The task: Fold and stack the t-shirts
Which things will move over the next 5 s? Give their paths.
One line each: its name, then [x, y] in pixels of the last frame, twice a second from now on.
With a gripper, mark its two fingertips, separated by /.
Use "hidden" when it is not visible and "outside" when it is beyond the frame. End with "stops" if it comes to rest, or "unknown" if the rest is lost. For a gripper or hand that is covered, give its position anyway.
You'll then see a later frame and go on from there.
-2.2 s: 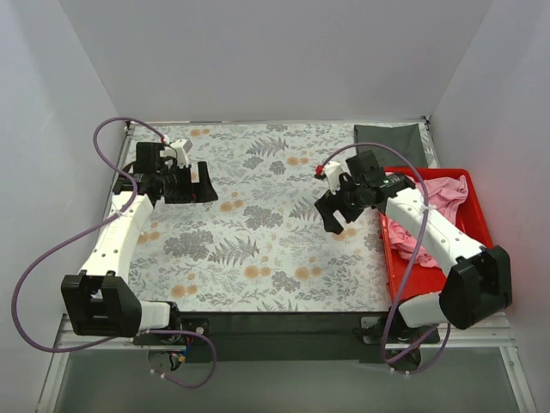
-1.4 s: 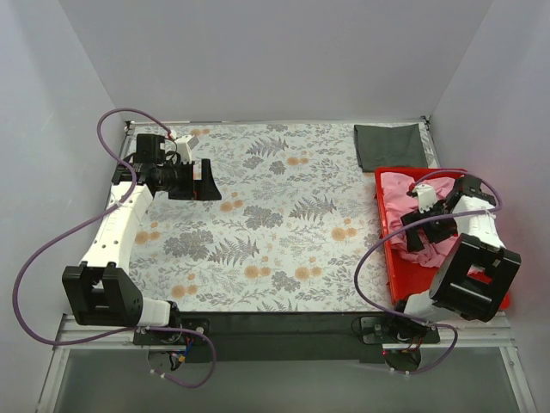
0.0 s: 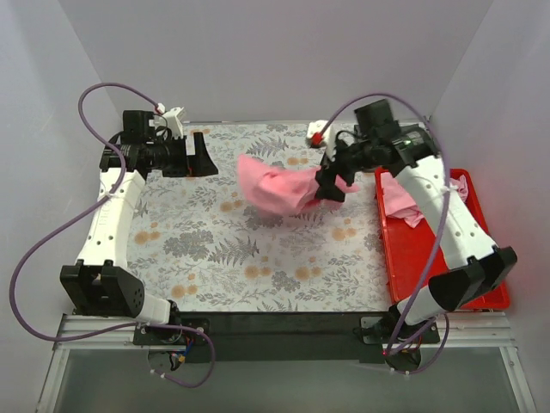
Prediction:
pink t-shirt: [287, 187] [249, 217] [248, 218] [251, 213] [254, 209] [254, 210] stops
robot's left gripper: [193, 171]/[218, 170] [197, 216]/[218, 222] [188, 218]/[207, 225] [186, 214]/[203, 219] [199, 220]/[201, 220] [215, 187]/[216, 188] [282, 216]/[285, 217] [233, 184]/[246, 184] [220, 190]/[233, 188] stops
robot's right gripper: [316, 194]/[322, 166] [305, 219]/[315, 203] [287, 233]/[295, 220] [303, 229]/[303, 229] [316, 199]/[325, 187] [283, 206]/[287, 192] [328, 212]/[340, 199] [302, 249]/[308, 244] [282, 227]/[297, 225] [286, 238]/[299, 237] [294, 242]/[302, 242]

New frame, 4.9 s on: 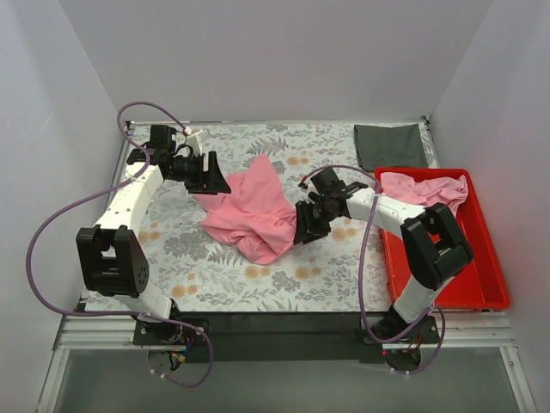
pink t-shirt: [252, 213] [252, 213] [252, 213] [255, 213] [260, 213] [261, 213] [265, 191] [271, 155] [268, 119] [271, 146] [247, 215]
robot's left gripper: [217, 192]/[231, 190] [218, 194]/[231, 192] [217, 196]/[230, 194] [210, 194]/[223, 193] [195, 201]/[208, 202] [201, 199]/[203, 199] [163, 158]/[165, 158] [136, 118]/[138, 117] [119, 84]/[121, 83] [57, 89]/[60, 89] [89, 108]/[91, 107]
robot's right gripper: [295, 242]/[303, 242] [287, 236]/[300, 237] [291, 237]/[297, 238] [308, 235]/[308, 235] [320, 234]/[320, 234] [323, 235]/[323, 235] [348, 181]/[348, 181] [375, 118]/[375, 118] [407, 65]/[407, 65] [492, 57]/[492, 57] [401, 68]/[401, 68]

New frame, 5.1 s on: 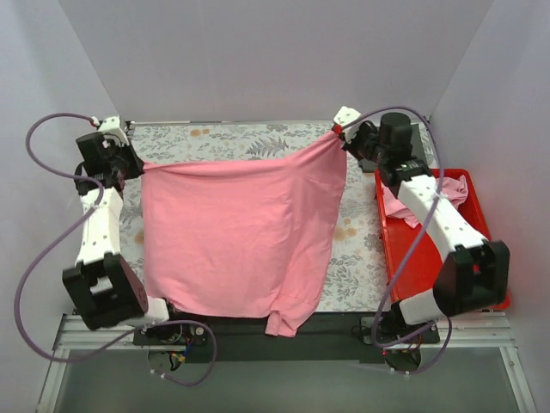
pink t-shirt: [242, 231] [247, 225] [247, 219] [246, 227] [244, 237] stops
robot's left gripper: [141, 162]/[143, 162] [160, 166]/[161, 166] [158, 162]/[160, 161] [147, 174]/[149, 174] [149, 190]/[153, 190] [154, 176]/[163, 177] [270, 187]/[273, 195] [283, 190]/[287, 198] [288, 202]/[290, 210] [314, 216]/[311, 230] [319, 219]/[315, 232]
robot's right gripper: [343, 134]/[343, 134] [325, 137]/[325, 137] [324, 135]/[324, 135] [323, 160]/[323, 160] [315, 198]/[317, 193] [320, 181]/[331, 167] [332, 181]/[341, 179] [323, 187]/[332, 188] [322, 185]/[327, 186] [322, 193]/[330, 195] [324, 192]/[333, 195]

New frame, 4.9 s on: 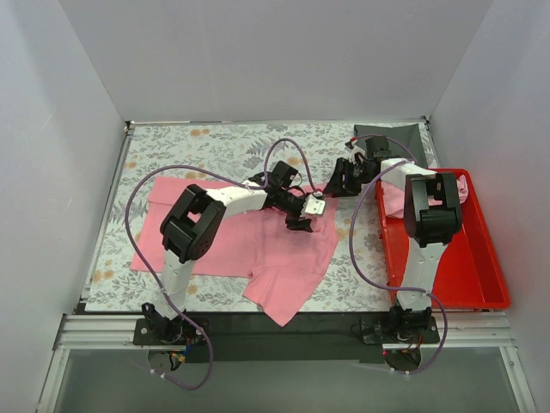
robot's left gripper: [318, 218]/[313, 232] [323, 218]/[318, 232] [320, 226]/[320, 228] [320, 226]/[319, 228] [316, 242]/[316, 244] [313, 245]/[309, 252] [289, 199]/[291, 207] [289, 212]/[290, 219] [284, 226]/[284, 227] [273, 237]/[271, 246] [233, 187]/[237, 194]
robot's right gripper: [324, 192]/[332, 195] [324, 192]/[333, 195] [324, 193]/[333, 196] [325, 193]/[335, 196] [327, 192]/[336, 196] [334, 195]/[334, 195] [335, 196]/[335, 196] [335, 196]/[335, 196] [335, 196]/[335, 196] [336, 196]/[336, 196] [340, 194]/[340, 194]

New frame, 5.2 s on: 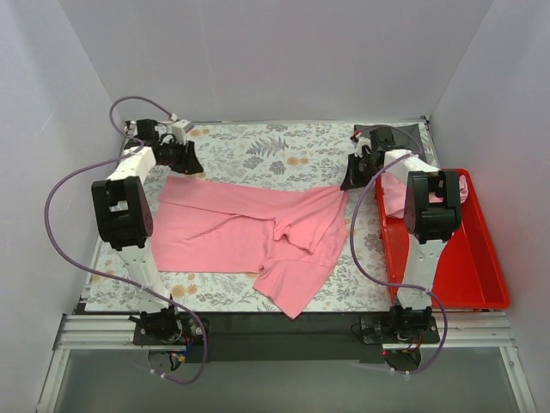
pink t-shirt: [254, 235] [254, 228] [253, 221] [252, 217] [252, 217] [252, 217] [252, 217] [252, 217] [252, 217] [251, 215] [250, 212]
robot's left gripper: [199, 169]/[205, 171] [177, 183]/[181, 182] [172, 176]/[179, 174] [165, 172]/[176, 171] [167, 231]/[175, 234] [167, 236]/[175, 240] [166, 242]/[174, 247] [158, 247]/[161, 255] [157, 255]/[158, 263] [156, 254]/[156, 256] [154, 236]/[154, 238]
robot's right gripper: [342, 188]/[342, 188] [347, 182]/[347, 182] [335, 166]/[342, 165] [337, 151]/[349, 144] [322, 244]/[325, 235] [319, 260]/[321, 249] [320, 259]/[320, 259] [320, 258]/[320, 258] [321, 256]/[321, 256] [325, 255]/[325, 255] [328, 235]/[328, 235]

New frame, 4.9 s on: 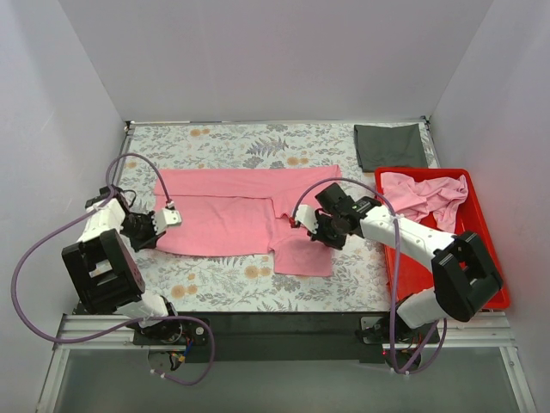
pink t-shirt: [251, 214] [249, 207] [248, 197] [248, 196] [248, 196] [248, 196] [248, 196] [248, 196] [248, 196] [249, 197] [253, 208]
robot's left gripper: [155, 246]/[155, 248] [153, 218]/[154, 219] [153, 198]/[153, 199] [156, 195]/[157, 196] [159, 194]/[160, 195] [161, 191]/[164, 195] [151, 208]/[162, 209] [155, 218]/[167, 217] [150, 218]/[161, 217] [155, 221]/[157, 221] [150, 226]/[151, 226]
robot's right gripper: [327, 245]/[327, 245] [325, 215]/[325, 215] [323, 193]/[323, 193] [321, 184]/[321, 184] [321, 181]/[321, 181] [321, 182]/[322, 176] [333, 196]/[339, 190] [336, 217]/[342, 211] [337, 214]/[338, 213] [342, 213]/[342, 213] [353, 222]/[353, 222]

